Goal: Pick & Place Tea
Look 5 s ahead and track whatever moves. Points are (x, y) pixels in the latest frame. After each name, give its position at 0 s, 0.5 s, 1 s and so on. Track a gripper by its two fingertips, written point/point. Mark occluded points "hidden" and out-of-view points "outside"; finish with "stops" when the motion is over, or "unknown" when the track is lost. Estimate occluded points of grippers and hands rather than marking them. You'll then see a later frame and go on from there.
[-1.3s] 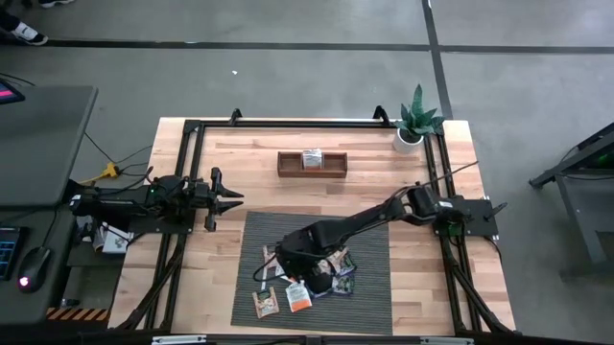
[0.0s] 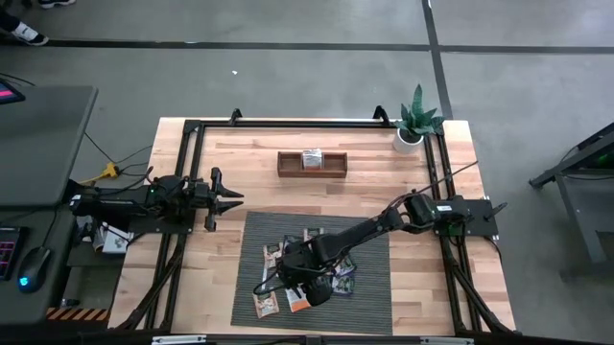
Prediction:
white and orange tea packet: (298, 297) (298, 297) (298, 297) (299, 297) (299, 294) (293, 279) (284, 232) (296, 205) (312, 181) (324, 165) (319, 158)
robot's right gripper: (303, 289)/(298, 279) (302, 288)/(298, 279) (303, 288)/(299, 280) (301, 283)/(300, 281) (302, 282)/(302, 282) (293, 266)/(293, 265) (294, 218)/(294, 218) (307, 193)/(307, 193) (323, 169)/(323, 169) (335, 161)/(335, 161) (325, 150)/(325, 150)

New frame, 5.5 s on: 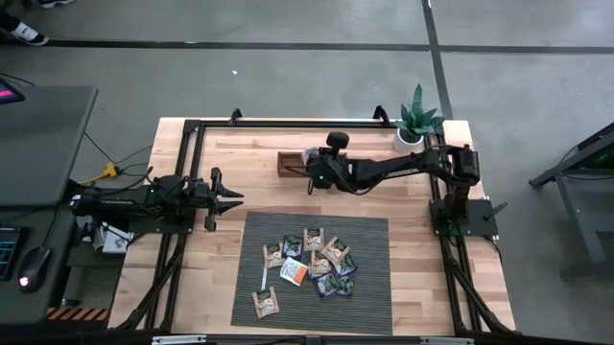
robot's right gripper: (320, 149)/(320, 149) (317, 150)/(317, 150) (316, 153)/(316, 151) (318, 153)/(319, 147) (317, 154)/(318, 147) (318, 155)/(322, 143) (316, 163)/(318, 150) (332, 192)/(331, 177) (338, 239)/(339, 225) (339, 248)/(345, 238) (335, 244)/(343, 234)

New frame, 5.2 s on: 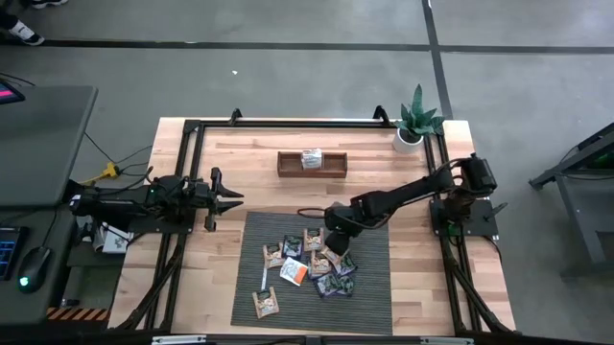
robot's right gripper: (336, 241)/(344, 232) (337, 246)/(346, 237) (334, 250)/(343, 241) (338, 247)/(345, 239) (341, 242)/(343, 239) (342, 238)/(342, 238) (336, 229)/(336, 229) (338, 202)/(338, 202) (337, 161)/(337, 161) (337, 146)/(337, 146) (337, 150)/(337, 150)

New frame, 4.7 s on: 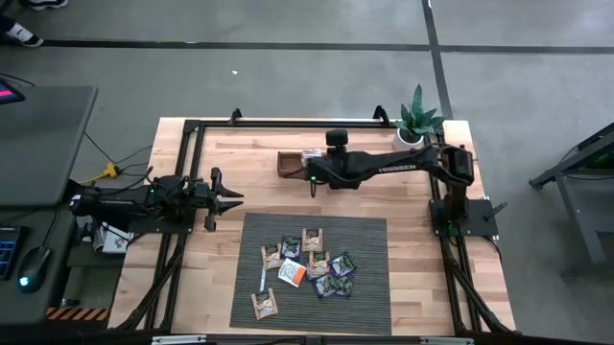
robot's right gripper: (335, 148)/(335, 148) (335, 151)/(335, 151) (333, 150)/(333, 150) (333, 154)/(333, 151) (333, 155)/(332, 148) (324, 192)/(323, 183) (319, 228)/(318, 219) (313, 235)/(311, 225) stops

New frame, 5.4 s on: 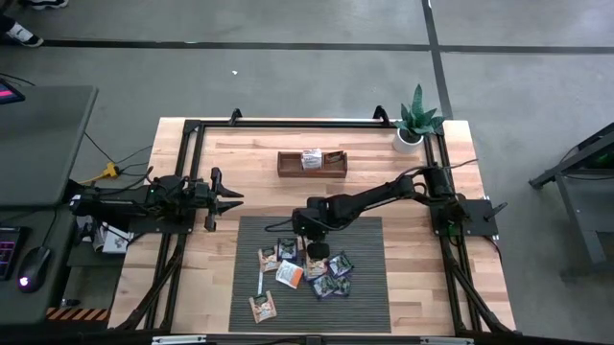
beige tea packet: (308, 241) (309, 238) hidden hidden (335, 179) (335, 173) (333, 164) (330, 160) stops
robot's right gripper: (313, 232)/(313, 230) (311, 230)/(311, 229) (311, 217)/(311, 217) (323, 190)/(323, 190) (337, 177)/(337, 177) (338, 168)/(338, 168) (338, 157)/(338, 157) (336, 155)/(336, 155) (335, 156)/(335, 155) (335, 156)/(336, 150) (337, 147)/(338, 140)

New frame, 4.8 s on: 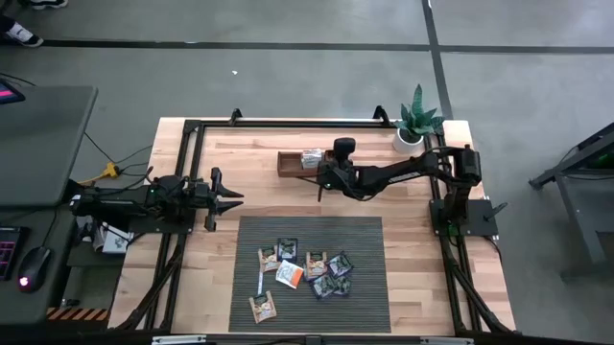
robot's right gripper: (334, 151)/(335, 144) (332, 156)/(333, 149) (322, 217)/(321, 208) (323, 249)/(321, 241) (319, 254)/(316, 245) (315, 258)/(312, 245) (310, 260)/(306, 247) (311, 257)/(308, 245) (312, 251)/(311, 239) (312, 246)/(311, 234) (313, 246)/(312, 238)

